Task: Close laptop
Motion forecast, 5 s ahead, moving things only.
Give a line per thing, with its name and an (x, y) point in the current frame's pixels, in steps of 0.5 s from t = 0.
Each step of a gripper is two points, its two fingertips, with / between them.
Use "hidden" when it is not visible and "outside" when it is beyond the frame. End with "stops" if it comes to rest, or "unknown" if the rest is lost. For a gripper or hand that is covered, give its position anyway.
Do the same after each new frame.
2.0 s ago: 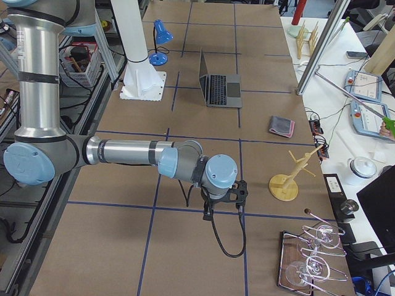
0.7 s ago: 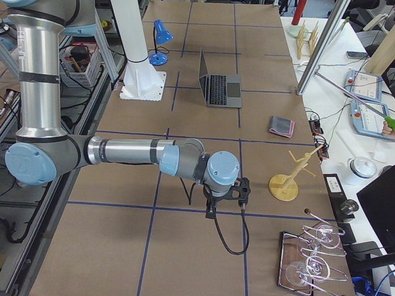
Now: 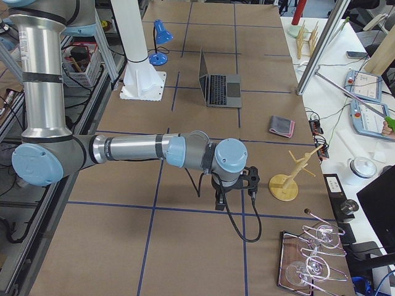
left gripper: (220, 210)/(220, 208) (224, 188)/(224, 186) (223, 159)/(223, 157) (213, 122)/(213, 121) (202, 107)/(202, 105) (191, 91)/(191, 90) (188, 85)/(188, 84) (189, 84)/(189, 82) (194, 82)/(194, 80) (205, 79)/(205, 77) (216, 79)/(216, 78)
right gripper: outside outside outside (207, 11)/(207, 10) (197, 25)/(197, 24) (187, 39)/(187, 38) (188, 49)/(188, 48) (193, 56)/(193, 55) (198, 57)/(198, 56) (206, 55)/(206, 54) (215, 56)/(215, 55)

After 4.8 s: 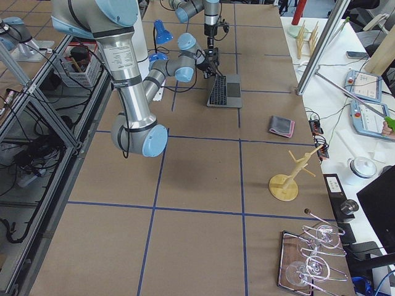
left gripper: (211, 77)/(211, 76) (221, 81)/(221, 80) (226, 86)/(226, 85) (229, 87)/(229, 86) (234, 84)/(234, 83) (237, 82)/(237, 81) (239, 86)/(239, 85) (239, 108)/(239, 106) (239, 129)/(239, 127) (230, 158)/(230, 156) (219, 187)/(219, 185)
right gripper: (210, 54)/(210, 53) (219, 59)/(219, 57) (227, 65)/(227, 64) (233, 70)/(233, 69) (235, 74)/(235, 73) (237, 70)/(237, 69) (240, 55)/(240, 54) outside outside outside outside

